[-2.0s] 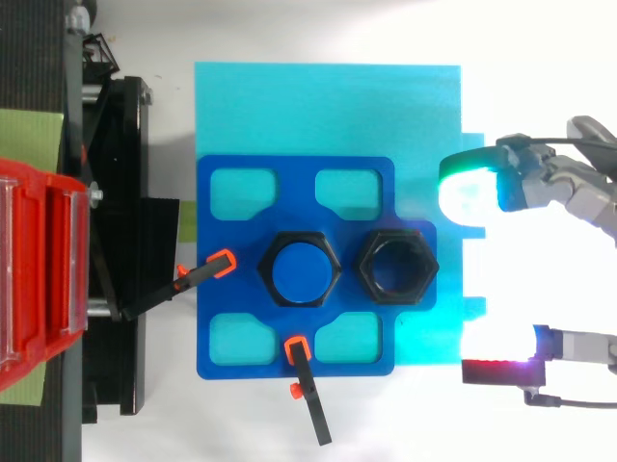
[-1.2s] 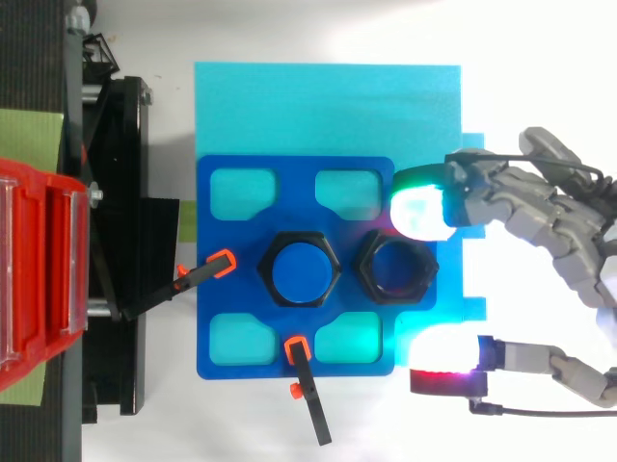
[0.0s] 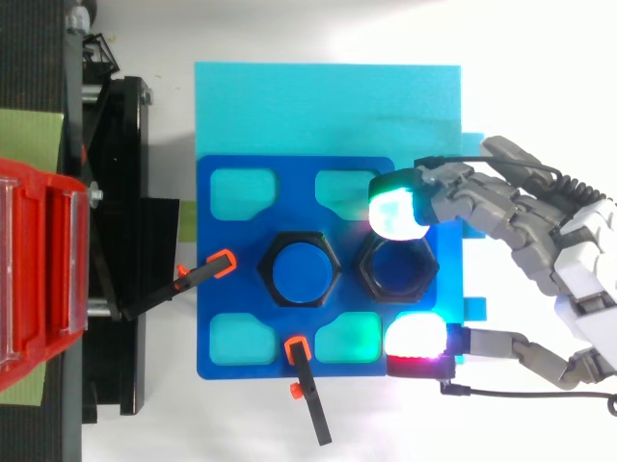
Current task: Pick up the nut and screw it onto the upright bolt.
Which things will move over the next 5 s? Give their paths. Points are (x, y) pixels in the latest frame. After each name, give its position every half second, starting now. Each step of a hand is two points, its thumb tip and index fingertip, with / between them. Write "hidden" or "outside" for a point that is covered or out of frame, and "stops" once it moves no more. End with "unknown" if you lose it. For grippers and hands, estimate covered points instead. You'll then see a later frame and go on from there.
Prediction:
black hex nut: (398, 266) (402, 261) (404, 266) (404, 266) (402, 264) (401, 264) (402, 265) (405, 268) (408, 271) (442, 245) (476, 219)
robot hand with glowing fingertips: (407, 332)/(391, 218) (404, 326)/(388, 213) (403, 324)/(386, 211) (404, 324)/(387, 209) (405, 320)/(390, 206) (406, 319)/(391, 207) (406, 321)/(392, 209) (410, 324)/(397, 213) (413, 327)/(402, 216) (450, 309)/(436, 181) (488, 290)/(470, 146)

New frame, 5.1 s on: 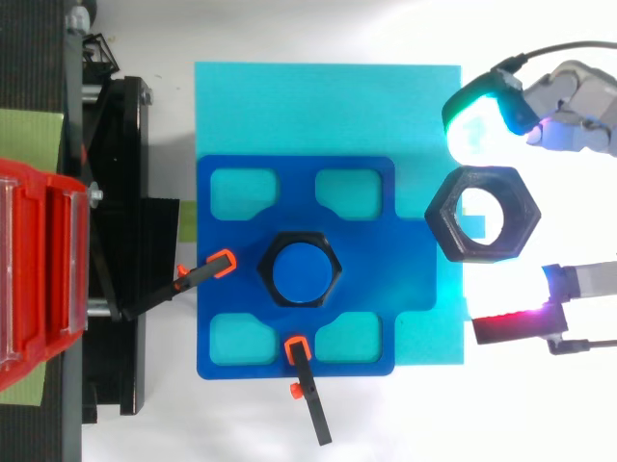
black hex nut: (483, 214) (439, 221) (395, 227) (357, 232) (330, 236) (321, 246) (318, 261) (314, 267) stops
robot hand with glowing fingertips: (496, 287)/(476, 140) (463, 305)/(424, 136) (429, 319)/(374, 135) (388, 316)/(335, 149) (358, 315)/(307, 160) (349, 322)/(298, 173) (344, 336)/(294, 192) (341, 340)/(292, 201) stops

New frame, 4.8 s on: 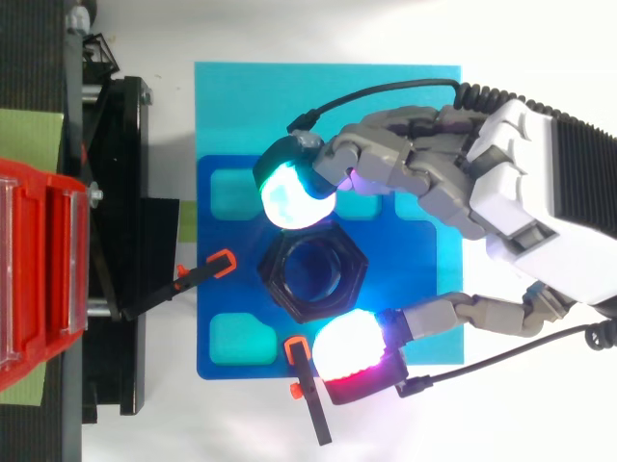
black hex nut: (314, 271) (315, 262) (314, 262) (304, 268) stops
robot hand with glowing fingertips: (340, 343)/(292, 205) (341, 334)/(294, 196) (339, 334)/(293, 197) (322, 335)/(277, 204) (319, 338)/(275, 206) (312, 340)/(271, 209) (308, 342)/(267, 210) stops

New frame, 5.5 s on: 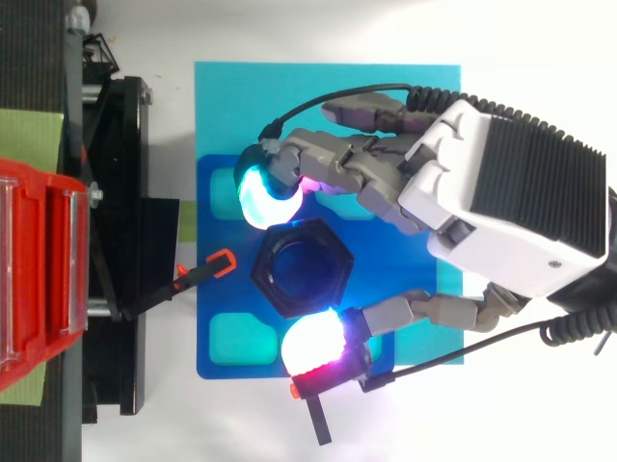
robot hand with glowing fingertips: (307, 340)/(267, 207) (309, 339)/(270, 204) (311, 339)/(273, 201) (313, 339)/(274, 197) (315, 340)/(255, 174) (313, 340)/(235, 187) (324, 351)/(240, 185) (314, 367)/(235, 197) (310, 403)/(223, 231) (306, 439)/(212, 266) (305, 452)/(209, 281)

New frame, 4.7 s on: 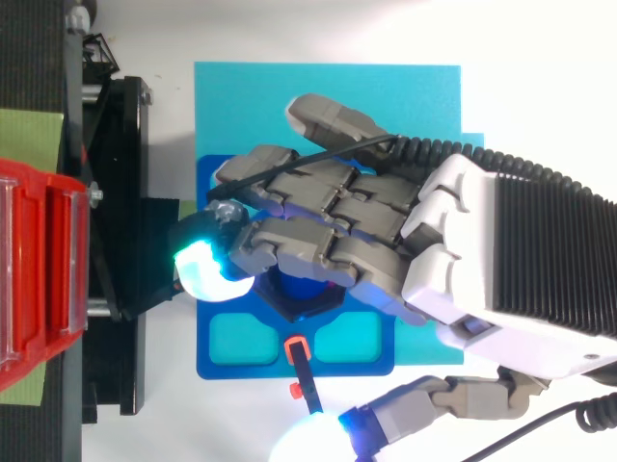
robot hand with glowing fingertips: (305, 453)/(207, 279) (306, 451)/(210, 282) (307, 443)/(216, 278) (308, 430)/(223, 270) (309, 417)/(230, 262) (313, 388)/(247, 247) (316, 359)/(263, 231) (322, 325)/(288, 215) (343, 283)/(326, 192) (378, 238)/(326, 115) (375, 243)/(220, 58)

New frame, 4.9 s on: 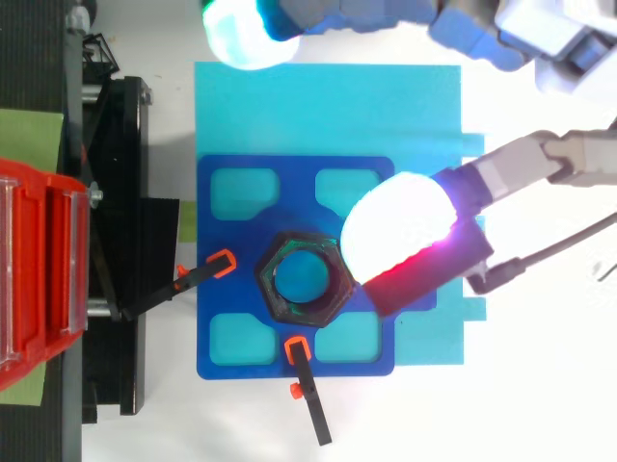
robot hand with glowing fingertips: (386, 226)/(245, 39) (350, 322)/(180, 151) (347, 400)/(197, 247) (352, 427)/(207, 277) (357, 447)/(215, 301) (352, 428)/(219, 286) (351, 413)/(228, 272) (356, 364)/(274, 246) (362, 316)/(320, 221) (366, 292)/(320, 202) (369, 304)/(252, 195)

